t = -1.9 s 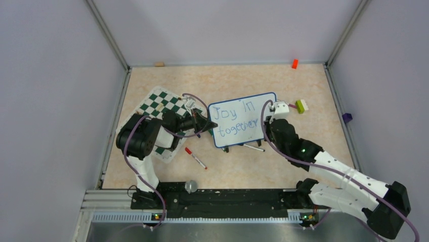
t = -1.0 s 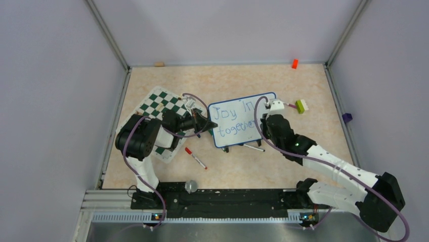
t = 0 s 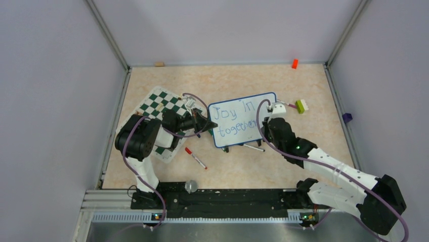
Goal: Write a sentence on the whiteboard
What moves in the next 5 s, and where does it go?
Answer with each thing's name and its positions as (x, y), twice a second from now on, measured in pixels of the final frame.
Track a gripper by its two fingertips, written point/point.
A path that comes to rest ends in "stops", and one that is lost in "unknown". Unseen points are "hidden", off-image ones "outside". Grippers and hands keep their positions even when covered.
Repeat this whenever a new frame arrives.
robot's right gripper: (263, 128)/(264, 128) (262, 127)/(263, 127) (262, 124)/(263, 124) (263, 122)/(264, 122) (264, 122)/(265, 122) (266, 126)/(266, 126) (266, 123)/(267, 123) stops

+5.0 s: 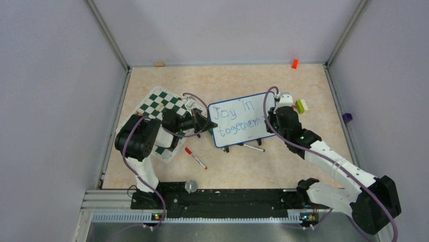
robot's right gripper: (267, 120)/(268, 120) (268, 124)/(269, 124) (271, 122)/(272, 122) (273, 119)/(274, 119) (272, 118)/(273, 118) (271, 119)/(272, 119) (273, 121)/(274, 121) (274, 124)/(275, 124) (272, 124)/(273, 124) (276, 120)/(277, 120) (277, 117)/(278, 117)

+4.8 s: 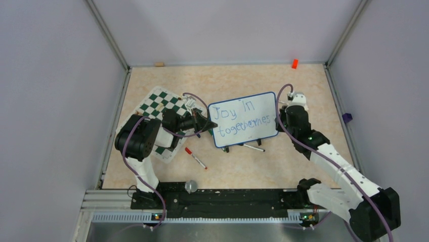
robot's left gripper: (217, 125)/(217, 125) (217, 125)/(217, 125) (217, 125)/(217, 125) (217, 125)/(217, 125) (217, 125)/(217, 125) (217, 125)/(217, 125) (212, 131)/(215, 134) (198, 125)/(206, 129) (188, 134)/(198, 135) (176, 131)/(189, 132) (163, 137)/(176, 130)

